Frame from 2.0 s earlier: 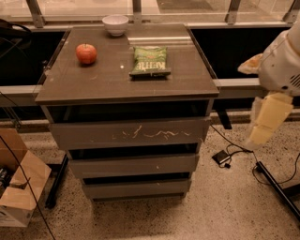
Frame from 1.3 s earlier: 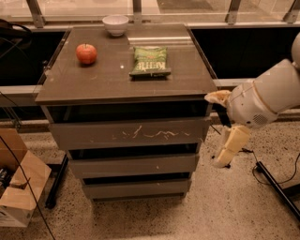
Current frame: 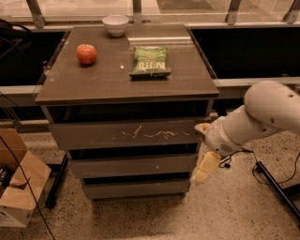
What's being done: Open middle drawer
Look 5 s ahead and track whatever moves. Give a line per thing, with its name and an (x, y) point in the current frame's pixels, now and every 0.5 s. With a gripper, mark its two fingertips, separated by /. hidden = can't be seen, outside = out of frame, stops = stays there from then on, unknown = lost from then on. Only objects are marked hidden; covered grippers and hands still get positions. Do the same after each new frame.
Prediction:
grey drawer: (134, 162) (134, 162) (134, 162) (134, 162) (134, 162) (134, 162) (134, 162) (134, 162) (134, 163) (133, 166) (134, 168)
robot gripper: (195, 127)/(195, 183) (194, 137)/(187, 189) (191, 142)/(182, 190) (187, 146)/(177, 190) (182, 147)/(171, 189) (178, 148)/(166, 187) (174, 145)/(162, 181) (171, 147)/(160, 175) (166, 152)/(158, 169) (164, 159)/(162, 168) (162, 164)/(161, 171)

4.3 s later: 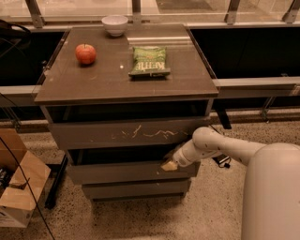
grey drawer: (133, 165) (133, 167) (134, 168) (134, 169) (133, 168) (134, 168) (134, 171) (134, 174) (134, 175) (134, 178) (134, 183)
robot gripper: (164, 158)/(162, 167) (163, 163)/(161, 170) (162, 163)/(160, 177) (162, 163)/(158, 186) (168, 156)/(159, 191) (167, 161)/(160, 187) (165, 168)/(162, 179) (165, 176)/(163, 188) (165, 177)/(162, 193) (168, 182)/(161, 205) (165, 198)/(164, 209)

